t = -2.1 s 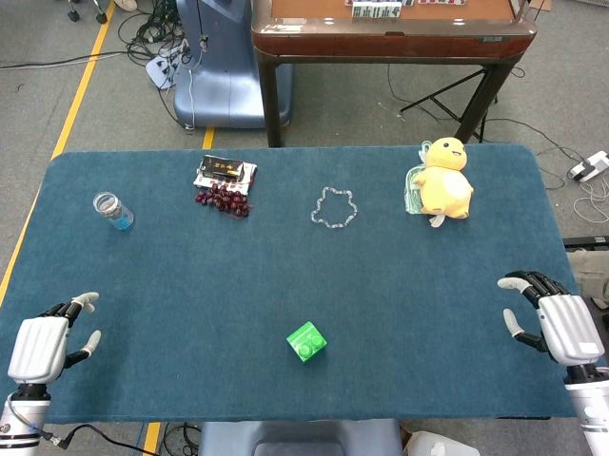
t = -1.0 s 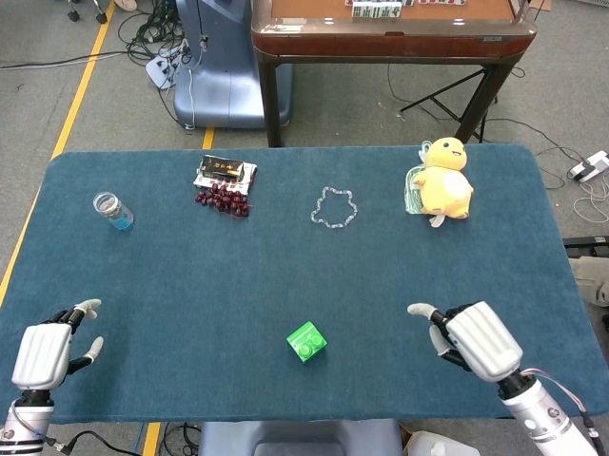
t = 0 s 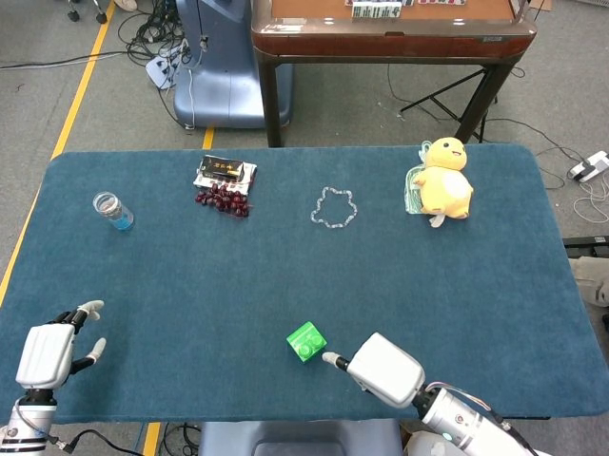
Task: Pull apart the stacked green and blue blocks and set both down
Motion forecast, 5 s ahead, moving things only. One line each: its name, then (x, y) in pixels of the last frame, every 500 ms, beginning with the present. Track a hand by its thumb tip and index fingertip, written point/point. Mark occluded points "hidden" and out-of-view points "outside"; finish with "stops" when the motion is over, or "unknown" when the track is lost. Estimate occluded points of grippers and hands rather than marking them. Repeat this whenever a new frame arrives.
green block: (306, 342) (306, 342) (306, 342) (306, 342) (306, 342) (306, 342) (310, 339) (318, 332) (324, 325) stops
left robot hand: (104, 340)/(103, 303) (106, 341)/(105, 305) (107, 341)/(106, 305) (108, 341)/(107, 305) (109, 342)/(108, 306) (109, 343)/(108, 307) (110, 343)/(110, 307) (112, 342)/(112, 306) (114, 342)/(114, 306) stops
right robot hand: (353, 374)/(324, 356) (337, 377)/(305, 358) (323, 379)/(293, 363) (319, 379)/(291, 366) (317, 378)/(291, 365) (317, 377)/(293, 363) (325, 374)/(304, 358) (342, 367)/(322, 350) (354, 356)/(335, 338) (365, 350)/(344, 327) (377, 352)/(349, 318)

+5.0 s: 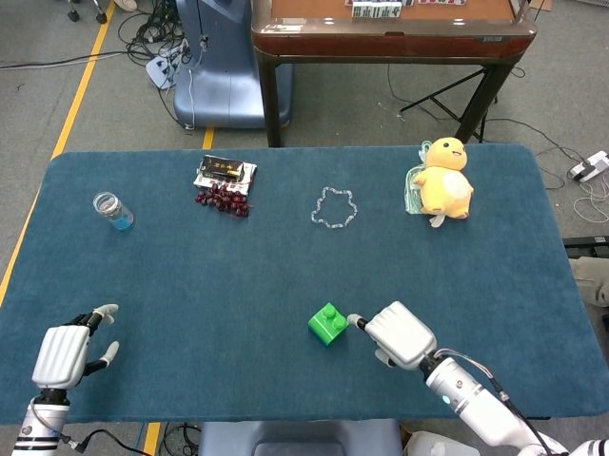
green block: (328, 324) (328, 324) (328, 324) (328, 324) (329, 325) (329, 326) (339, 310) (353, 287) (355, 267) (347, 255) (332, 257)
blue block: (324, 330) (324, 330) (324, 330) (324, 330) (325, 330) (325, 330) (332, 314) (342, 291) (340, 268) (329, 257) (313, 260)
left robot hand: (117, 343)/(117, 307) (118, 344)/(118, 308) (117, 344)/(117, 308) (117, 344)/(117, 308) (118, 345)/(118, 309) (120, 346)/(120, 310) (129, 339)/(131, 303) (181, 325)/(187, 282) (244, 311)/(253, 250) (281, 302)/(288, 236) (291, 295)/(288, 229)
right robot hand: (377, 352)/(349, 318) (362, 347)/(326, 302) (351, 340)/(313, 293) (345, 339)/(308, 295) (343, 339)/(311, 299) (342, 338)/(317, 303) (352, 324)/(331, 287) (366, 304)/(347, 263) (366, 285)/(350, 242) (355, 275)/(342, 230) (339, 277)/(326, 234)

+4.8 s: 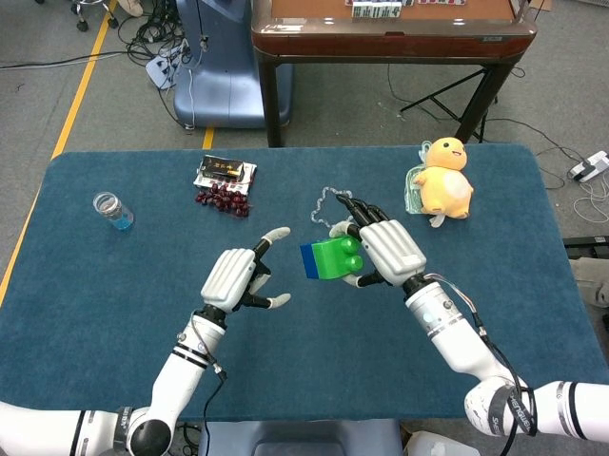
green block: (337, 257) (324, 257) (313, 257) (311, 259) (312, 260) (313, 260) (317, 259) (339, 260) (356, 262) (314, 254) (302, 228)
blue block: (318, 260) (305, 260) (294, 259) (292, 261) (290, 263) (290, 260) (290, 261) (292, 277) (278, 301) (254, 332) (258, 336)
left robot hand: (289, 296)/(288, 230) (294, 292)/(287, 228) (298, 287)/(285, 224) (295, 284)/(287, 237) (294, 284)/(286, 240) (290, 282)/(278, 244) (288, 281)/(274, 250) (286, 295)/(277, 267) (283, 306)/(279, 265) (274, 308)/(272, 256) (199, 294)/(194, 244)
right robot hand: (344, 277)/(331, 234) (331, 277)/(319, 234) (320, 277)/(308, 234) (317, 279)/(306, 235) (317, 280)/(304, 237) (318, 280)/(307, 237) (322, 280)/(311, 236) (344, 281)/(334, 237) (368, 283)/(359, 234) (385, 286)/(377, 230) (432, 297)/(425, 242)

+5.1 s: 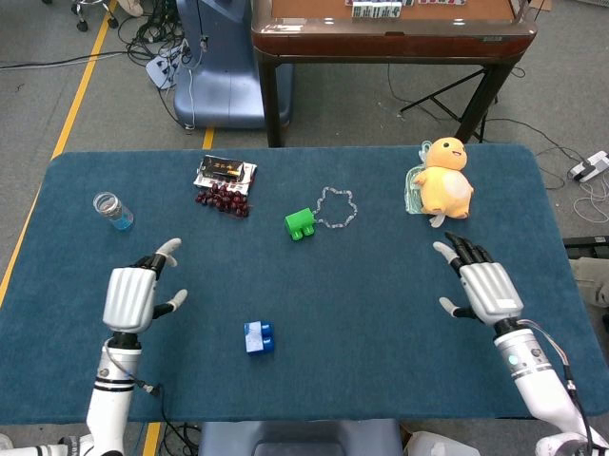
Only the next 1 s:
left robot hand: (185, 292)/(179, 241) (109, 330)/(104, 278) (89, 346)/(81, 295)
right robot hand: (442, 299)/(435, 244) (486, 317)/(486, 265) (518, 332)/(521, 281)

